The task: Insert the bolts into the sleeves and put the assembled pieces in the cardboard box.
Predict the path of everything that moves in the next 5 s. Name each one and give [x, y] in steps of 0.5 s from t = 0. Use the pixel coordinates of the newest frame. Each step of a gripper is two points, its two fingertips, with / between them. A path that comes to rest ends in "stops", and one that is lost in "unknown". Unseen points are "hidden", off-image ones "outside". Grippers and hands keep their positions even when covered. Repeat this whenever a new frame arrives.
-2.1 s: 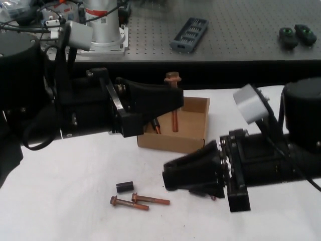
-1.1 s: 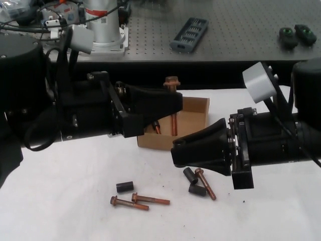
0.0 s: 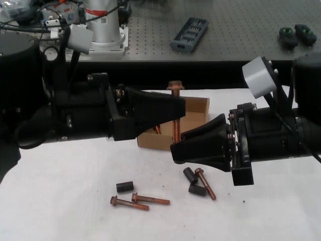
rusty flange bolt: [176, 111] [176, 112] [176, 112] [176, 113] [175, 115] [175, 113] [176, 116] [182, 125] [186, 103] [173, 92] [175, 120]
black cylindrical sleeve: [179, 150] [177, 152] [175, 155] [175, 154] [177, 151] [178, 146] [179, 139] [182, 128] [186, 98] [174, 87] [175, 120]
robot's left gripper: [177, 110]/[179, 111] [177, 110]/[180, 111] [178, 111]/[180, 111] [175, 115]/[178, 116] [174, 117]/[176, 117] [172, 112]/[174, 113] [177, 111]/[180, 112] [170, 110]/[189, 119] [103, 115]/[124, 123] [76, 94]/[94, 101] [66, 95]/[85, 100]
robot's right gripper: [177, 147]/[178, 142] [176, 147]/[178, 143] [172, 152]/[173, 148] [172, 153]/[174, 149] [173, 151]/[174, 147] [178, 144]/[180, 140] [178, 135]/[179, 131] [179, 130]/[180, 126] [186, 109]/[189, 107] [171, 80]/[175, 81] [177, 97]/[190, 105]

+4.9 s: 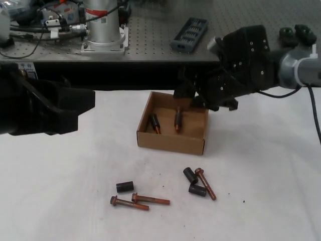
rusty flange bolt: [178, 119] [162, 122] [162, 122] [162, 122] [162, 122] [162, 122] hidden hidden hidden hidden hidden
black cylindrical sleeve: [178, 119] [162, 120] [162, 120] [162, 120] [162, 120] [162, 120] hidden hidden hidden hidden hidden
black cylindrical sleeve: [198, 190] [198, 190] [198, 190] [198, 190] [198, 190] [198, 190] [198, 190] [198, 190] [198, 190] [197, 192] [195, 197]
robot's left gripper: [66, 97]/[85, 101] [78, 99]/[97, 103] [91, 138]/[106, 127] [100, 170]/[112, 155] [146, 189]/[155, 176] [170, 172]/[182, 163] [198, 186]/[210, 178] [213, 177]/[224, 170] [206, 179]/[219, 173] [200, 185]/[212, 179] [196, 189]/[208, 183]
robot's right gripper: [180, 92]/[192, 98] [188, 101]/[199, 105] [216, 123]/[229, 122] [218, 163]/[233, 159] [274, 146]/[290, 140] [302, 178]/[320, 173] [319, 181]/outside outside outside outside outside

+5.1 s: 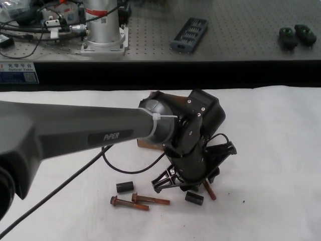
rusty flange bolt: [206, 184] [205, 184] [205, 180] [210, 152] [189, 99] [139, 113] [143, 94] [147, 94] [140, 87] [102, 49] [70, 26]
robot's left gripper: [196, 189]/[208, 183] [202, 192]/[212, 187] [203, 193]/[207, 191] [207, 184]/[211, 183] [176, 103]/[181, 102] [137, 121]/[141, 119] [141, 101]/[145, 100] [143, 101]/[146, 99] [144, 102]/[148, 100] [108, 60]/[110, 57] [68, 33]/[70, 30]
robot's right gripper: outside outside outside outside [315, 218]/outside [258, 212]/[263, 207] [218, 196]/[221, 191] [199, 199]/[204, 187] [197, 202]/[202, 191] [194, 207]/[199, 197] [191, 203]/[194, 198]

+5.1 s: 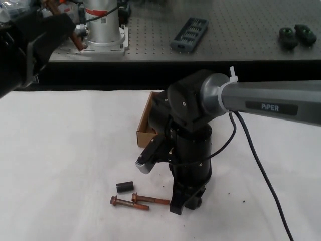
rusty flange bolt: [65, 23] [70, 62] [131, 73] [186, 113] [189, 129] [189, 136] [188, 137] [189, 137] [191, 139] [192, 141] [192, 144]
black cylindrical sleeve: [194, 201] hidden [198, 184] [211, 177] [205, 182] [199, 180] [195, 178] [195, 180] [195, 180] [194, 179] [193, 178]
robot's left gripper: [66, 32]/[68, 29] [70, 70]/[73, 67] [133, 86]/[135, 83] [184, 119]/[186, 117] [187, 137]/[189, 136] [188, 139]/[190, 139] [186, 142]/[188, 141] [188, 145]/[190, 145] [191, 145]/[192, 144] [191, 147]/[193, 147] [191, 148]/[192, 148]
robot's right gripper: [191, 203]/[194, 198] [184, 179]/[187, 176] [196, 185]/[199, 182] [210, 176]/[212, 173] [205, 179]/[206, 177] [198, 185]/[199, 182] [193, 178]/[193, 176] [193, 179]/[193, 176] [192, 178]/[193, 176] [192, 178]/[193, 176] [191, 172]/[192, 169]

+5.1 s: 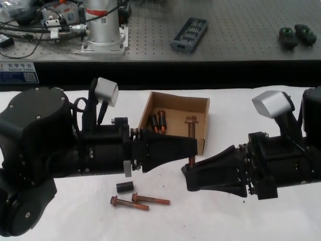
rusty flange bolt: [192, 144] [193, 147] [193, 144] [190, 139] [190, 137] [191, 140] [189, 133] [185, 116] [181, 105] [181, 116] [180, 128]
black cylindrical sleeve: [193, 177] [193, 178] [193, 171] [192, 167] [191, 164] [191, 165] [189, 148] [184, 119] [181, 99] [181, 115] [181, 131]
robot's left gripper: [191, 150]/[193, 150] [193, 156]/[194, 156] [191, 150]/[193, 151] [184, 123]/[194, 128] [181, 115]/[190, 118] [189, 127]/[193, 128] [191, 133]/[195, 135] [186, 128]/[192, 127] [120, 99]/[131, 95] [94, 120]/[103, 117] [96, 121]/[105, 116]
robot's right gripper: [191, 172]/[192, 169] [190, 176]/[191, 173] [190, 169]/[191, 167] [190, 166]/[190, 163] [189, 162]/[190, 160] [189, 162]/[190, 160] [189, 163]/[190, 160] [193, 153]/[193, 152] [172, 95]/[175, 96] [187, 100]/[191, 101] [178, 106]/[193, 109]

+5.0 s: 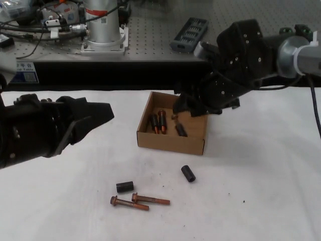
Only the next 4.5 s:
rusty flange bolt: [180, 128] [175, 133] hidden hidden hidden [175, 133] stops
black cylindrical sleeve: [181, 131] [175, 134] hidden hidden hidden [175, 134] stops
robot's left gripper: [96, 121]/[105, 116] [68, 111]/[78, 104] [43, 138]/[53, 130] [40, 137]/[49, 129] [40, 137]/[49, 129] [50, 140]/[58, 132] [52, 141]/[60, 131] [61, 149]/[66, 137] [132, 186]/[135, 173] [145, 193]/[148, 181]
robot's right gripper: [178, 106]/[193, 109] [171, 159]/[184, 152] [140, 193]/[149, 184] [177, 165]/[186, 157] [184, 168]/[194, 161] [184, 175]/[195, 169] [190, 176]/[194, 174] [225, 109]/[230, 108] [252, 158]/[258, 157] [257, 146]/[262, 145]

